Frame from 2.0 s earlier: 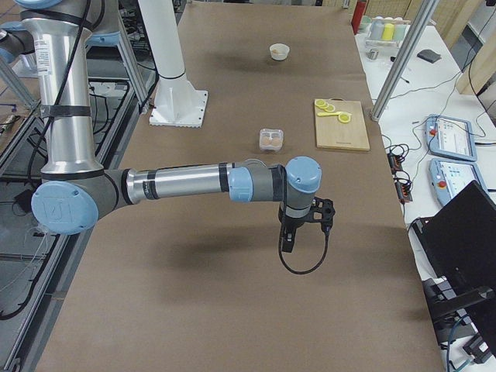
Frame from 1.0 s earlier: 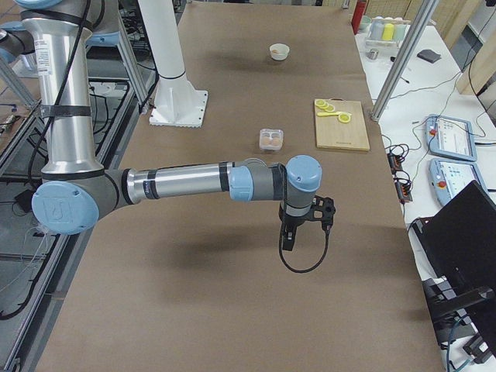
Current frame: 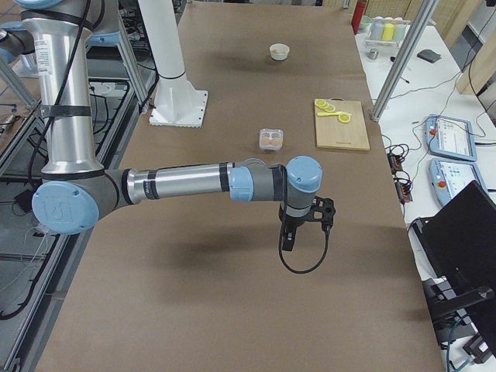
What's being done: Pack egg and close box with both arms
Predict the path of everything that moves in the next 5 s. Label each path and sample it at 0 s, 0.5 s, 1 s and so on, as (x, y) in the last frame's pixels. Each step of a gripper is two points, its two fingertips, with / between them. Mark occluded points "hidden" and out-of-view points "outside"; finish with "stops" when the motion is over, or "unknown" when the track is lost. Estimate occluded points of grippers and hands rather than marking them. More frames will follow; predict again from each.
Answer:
robot's left gripper: outside outside outside (291, 1)/(290, 8) (285, 22)/(284, 29) (280, 30)/(283, 37) (280, 36)/(283, 42) (277, 42)/(281, 47) (276, 45)/(279, 50) (274, 47)/(277, 53) (271, 47)/(275, 53)
robot's right gripper: (289, 221)/(286, 247) (289, 218)/(286, 244) (289, 215)/(286, 241) (289, 214)/(286, 240) (289, 214)/(286, 240) (289, 214)/(286, 240) (290, 211)/(288, 238) stops

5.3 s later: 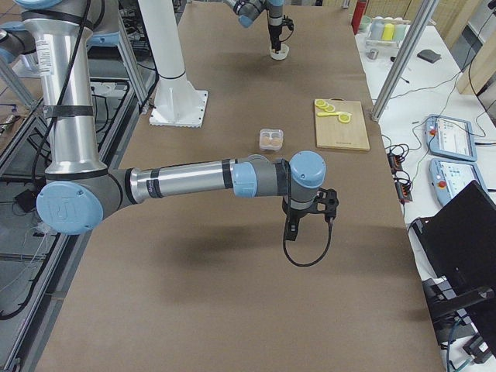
brown egg: (274, 52) (273, 52) (272, 51) (272, 51) (272, 51) (271, 50) (275, 42) (280, 37) (278, 62) (276, 87) (272, 112)
robot's left gripper: (270, 48)/(274, 54) (270, 49)/(273, 55) (269, 49)/(272, 55) (269, 50)/(271, 56) (269, 50)/(271, 55) (269, 49)/(272, 54) (273, 41)/(276, 45) (278, 34)/(282, 37) (281, 55)/(287, 56) (275, 88)/(281, 89) (271, 112)/(276, 112)

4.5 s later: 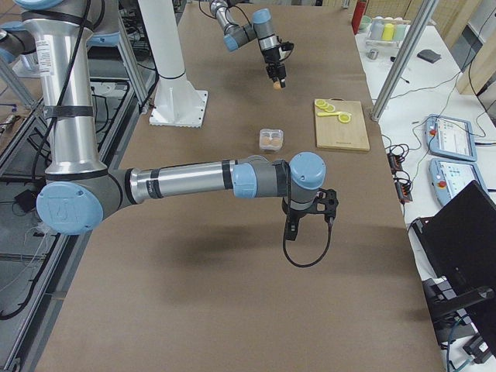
brown egg: (277, 85) (272, 110) (272, 120) (271, 125) (269, 129) (268, 131) (267, 134) (267, 136) hidden hidden hidden
robot's left gripper: (275, 86)/(281, 86) (271, 110)/(276, 110) (273, 122)/(278, 122) (271, 125)/(277, 126) (268, 127)/(273, 128) (266, 127)/(271, 128) (271, 120)/(277, 121) (282, 96)/(289, 97) (278, 52)/(285, 55) (283, 37)/(290, 39) (283, 36)/(291, 39)
robot's right gripper: (292, 209)/(289, 235) (292, 203)/(290, 229) (291, 194)/(290, 220) (292, 191)/(291, 216) (293, 187)/(292, 213) (293, 186)/(292, 212) (293, 182)/(292, 207) (290, 167)/(290, 192) (284, 156)/(286, 176) (273, 159)/(274, 161) (271, 156)/(271, 156)

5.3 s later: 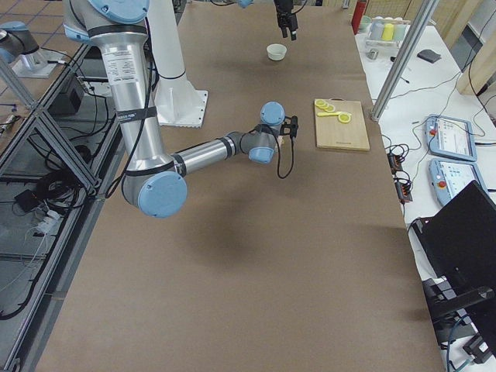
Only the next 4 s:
robot's left gripper: (284, 36)/(292, 39) (284, 36)/(291, 39) (286, 31)/(292, 36) (294, 9)/(296, 17) outside outside outside stops
robot's right gripper: (270, 136)/(270, 136) (268, 107)/(268, 107) (283, 86)/(281, 98) (311, 104)/(311, 124) (313, 152)/(321, 172) (291, 201)/(293, 226) (282, 222)/(281, 250) (280, 226)/(280, 254) (280, 228)/(280, 257)

